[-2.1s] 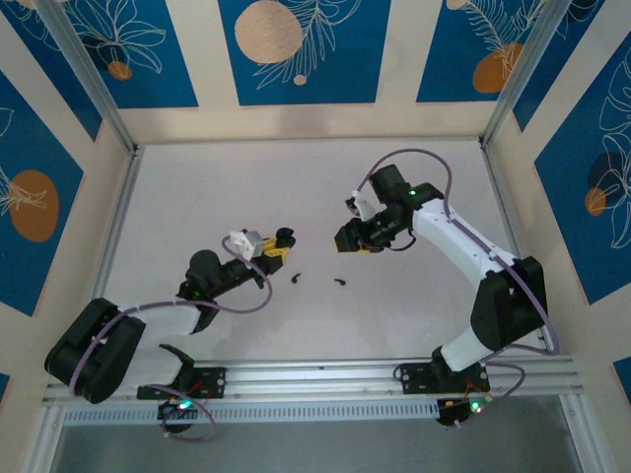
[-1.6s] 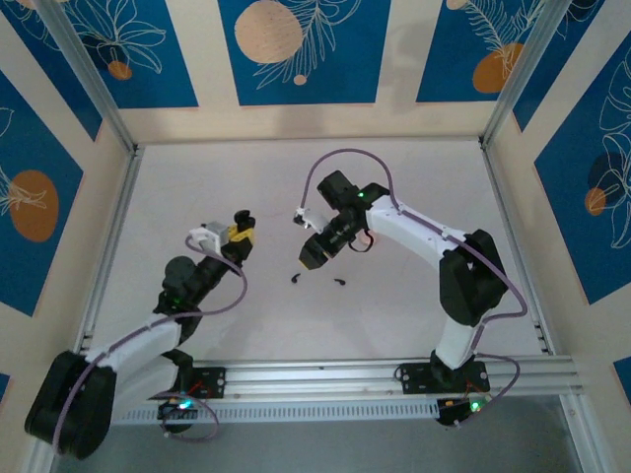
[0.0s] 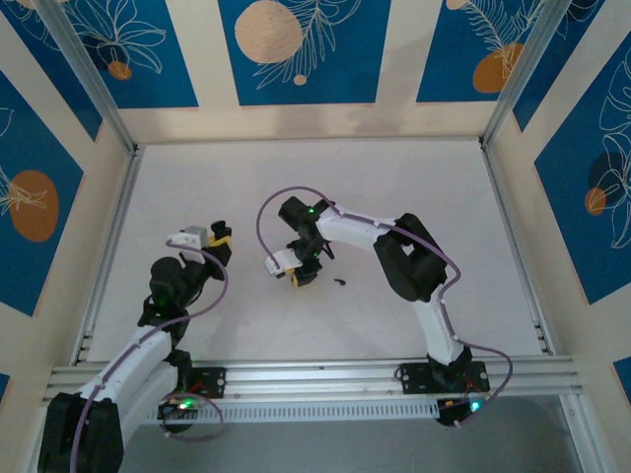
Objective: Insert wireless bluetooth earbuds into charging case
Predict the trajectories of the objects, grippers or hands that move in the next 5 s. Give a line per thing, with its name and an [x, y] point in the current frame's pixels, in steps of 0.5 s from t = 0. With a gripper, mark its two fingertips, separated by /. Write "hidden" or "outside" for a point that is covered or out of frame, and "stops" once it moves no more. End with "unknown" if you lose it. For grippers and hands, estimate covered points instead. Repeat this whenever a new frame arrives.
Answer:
black earbud charging case: [222, 231] [223, 232] [224, 234] [240, 235] [273, 230] [307, 226] [312, 224] [311, 223] stops
black wireless earbud: hidden hidden hidden [298, 251] [305, 239] [313, 226] [311, 225] [309, 225] [309, 224] stops
robot's left gripper: [222, 236]/[225, 237] [223, 237]/[227, 238] [224, 239]/[228, 240] [239, 240]/[243, 242] [290, 239]/[293, 243] [313, 231]/[315, 235] [315, 230]/[317, 234] [314, 228]/[316, 232] stops
robot's right gripper: [300, 279]/[294, 269] [299, 278]/[294, 269] [300, 272]/[297, 268] [302, 252]/[302, 247] [323, 224]/[325, 220] [322, 213]/[323, 209] [315, 213]/[317, 209] [313, 213]/[315, 209] [314, 214]/[315, 210] [313, 214]/[315, 210] [315, 208]/[317, 204]

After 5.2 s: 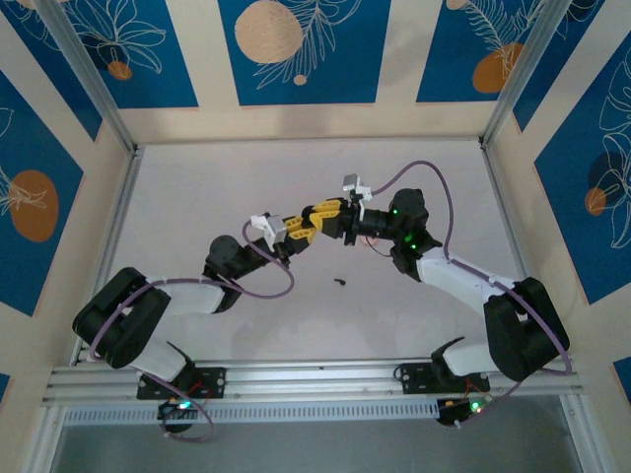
black earbud charging case: [310, 218] [309, 217] [309, 219] [310, 224] [308, 230] [306, 236] [305, 239] [304, 241] [303, 243] stops
black wireless earbud: [309, 219] [308, 218] [313, 216] [328, 225] [346, 253] [364, 281] [371, 294] stops
robot's left gripper: [312, 223]/[314, 227] [311, 221]/[313, 225] [309, 224]/[312, 228] [311, 229]/[313, 234] [307, 239]/[309, 243] [304, 242]/[307, 246] [304, 243]/[306, 247] [303, 244]/[306, 248] [302, 247]/[304, 251] stops
robot's right gripper: [314, 207]/[316, 203] [313, 207]/[315, 203] [314, 208]/[316, 205] [335, 204]/[338, 201] [359, 240]/[363, 240] [372, 277]/[376, 279] [373, 288]/[378, 290] [375, 277]/[387, 279] [369, 286]/[381, 287] [367, 289]/[377, 289] [367, 291]/[376, 290]

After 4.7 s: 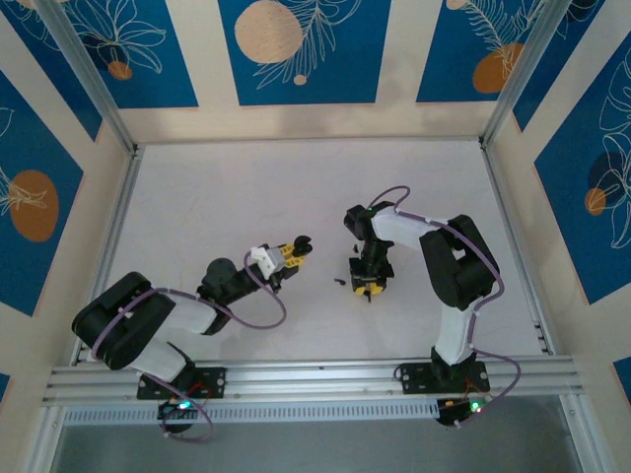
black earbud charging case: [303, 245] [302, 247] [303, 247] [312, 246] [317, 242] [319, 240] [320, 238] [320, 233] [320, 233] [317, 237] [313, 238]
robot's left gripper: [301, 250]/[303, 254] [301, 251]/[303, 255] [301, 253]/[304, 257] [310, 253]/[313, 256] [317, 247]/[319, 250] [318, 247]/[321, 250] [319, 243]/[321, 246] [320, 239]/[322, 243] [320, 238]/[322, 242] [315, 243]/[318, 246] [310, 246]/[312, 250]
robot's right gripper: [367, 290]/[377, 289] [369, 291]/[375, 290] [371, 290]/[374, 290] [351, 248]/[353, 248] [340, 229]/[342, 229] [327, 223]/[329, 223] [326, 225]/[328, 224] [326, 226]/[327, 226] [328, 224]/[337, 222] [344, 225]/[354, 225] [348, 273]/[359, 276]

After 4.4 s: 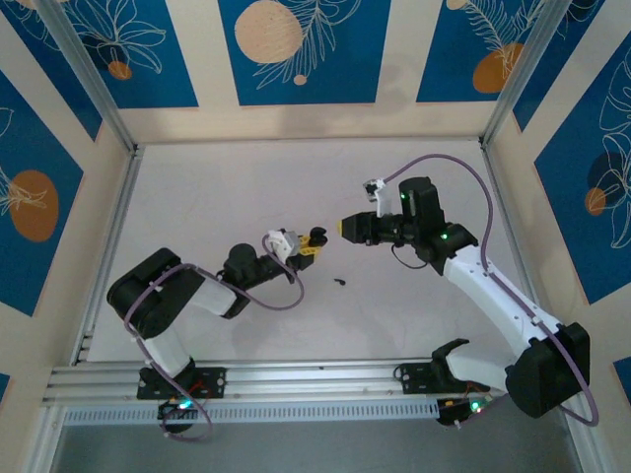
black earbud charging case: [317, 236] [314, 238] [311, 240] [307, 241] [305, 241] [305, 242] [304, 242] [307, 241] [313, 235] [319, 231] [322, 227]
black wireless earbud: [340, 282] [341, 282] [341, 282] [338, 280] [334, 278] [334, 278] [334, 278] [336, 256] [339, 236] [335, 225] [330, 221]
robot's left gripper: [317, 243]/[319, 246] [311, 246]/[313, 250] [308, 247]/[311, 250] [306, 247]/[309, 250] [304, 247]/[307, 250] [303, 247]/[306, 251] [303, 248]/[306, 252] [304, 248]/[307, 252] [312, 241]/[315, 244] [321, 234]/[323, 238] [321, 234]/[324, 237]
robot's right gripper: [342, 220]/[352, 219] [349, 267]/[360, 269] [342, 282]/[353, 286] [335, 275]/[346, 278] [334, 267]/[345, 269] [333, 272]/[343, 272] [337, 272]/[342, 272] [342, 252]/[345, 252] [346, 227]/[349, 227] [343, 210]/[345, 210] [338, 210]/[340, 210]

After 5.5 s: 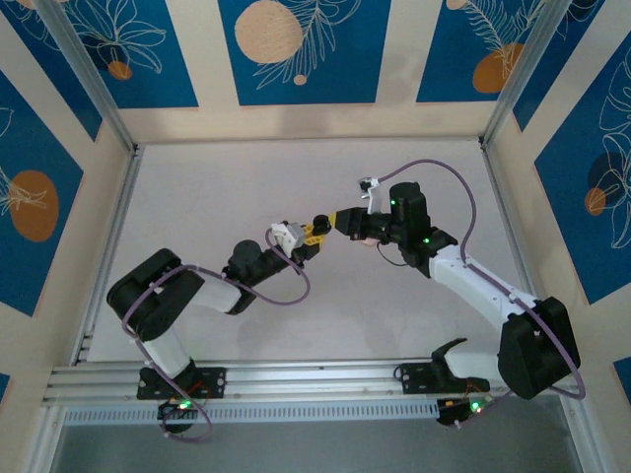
black earbud charging case: [321, 225] [321, 223] [320, 222] [313, 223] [302, 224] [286, 229] [266, 236] stops
black wireless earbud: [328, 224] [327, 224] [325, 224] [320, 242] [313, 274] [309, 293] stops
robot's left gripper: [321, 231]/[323, 234] [320, 229]/[323, 232] [320, 227]/[323, 231] [319, 226]/[322, 230] [315, 226]/[318, 230] [282, 232]/[285, 234] [266, 241]/[270, 243] [261, 243]/[265, 245] stops
robot's right gripper: [336, 211]/[338, 211] [332, 211]/[334, 212] [331, 212]/[335, 212] [329, 215]/[339, 215] [338, 215]/[350, 216] [328, 249]/[342, 250] [310, 280]/[324, 279] [309, 289]/[318, 287] [311, 290]/[318, 289] [310, 288]/[317, 287] [309, 285]/[315, 284]

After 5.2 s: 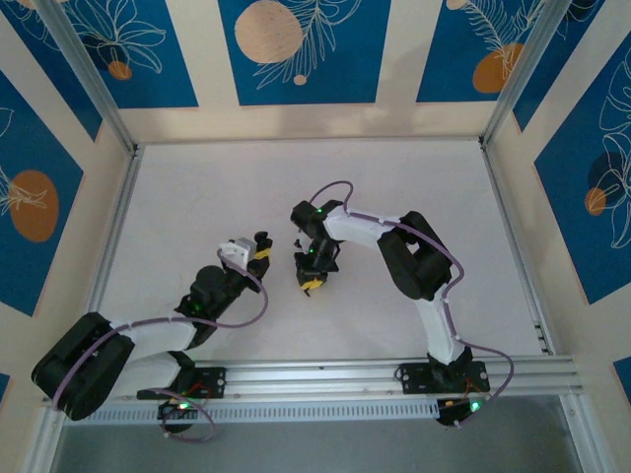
black earbud charging case: [263, 240] [273, 246] [296, 235] [309, 226] [309, 222] [307, 220] [307, 219] [308, 219] [311, 222] stops
black wireless earbud: [307, 291] [313, 277] [323, 235] [320, 212] [313, 213] [312, 215] [312, 216] [313, 217] [315, 221] stops
robot's left gripper: [262, 247]/[266, 249] [271, 252]/[275, 254] [299, 241]/[303, 243] [310, 231]/[313, 234] [309, 229]/[312, 232] [308, 226]/[311, 228] [308, 225]/[311, 227] [308, 226]/[311, 228] [311, 228]/[313, 231] stops
robot's right gripper: [309, 284]/[313, 284] [316, 269]/[319, 269] [337, 221]/[340, 221] [325, 199]/[328, 200] [320, 200]/[323, 200] [321, 204]/[323, 204] [318, 205]/[320, 205] [319, 207]/[321, 207] [321, 209]/[323, 209] [323, 214]/[326, 213] [323, 213]/[329, 212]

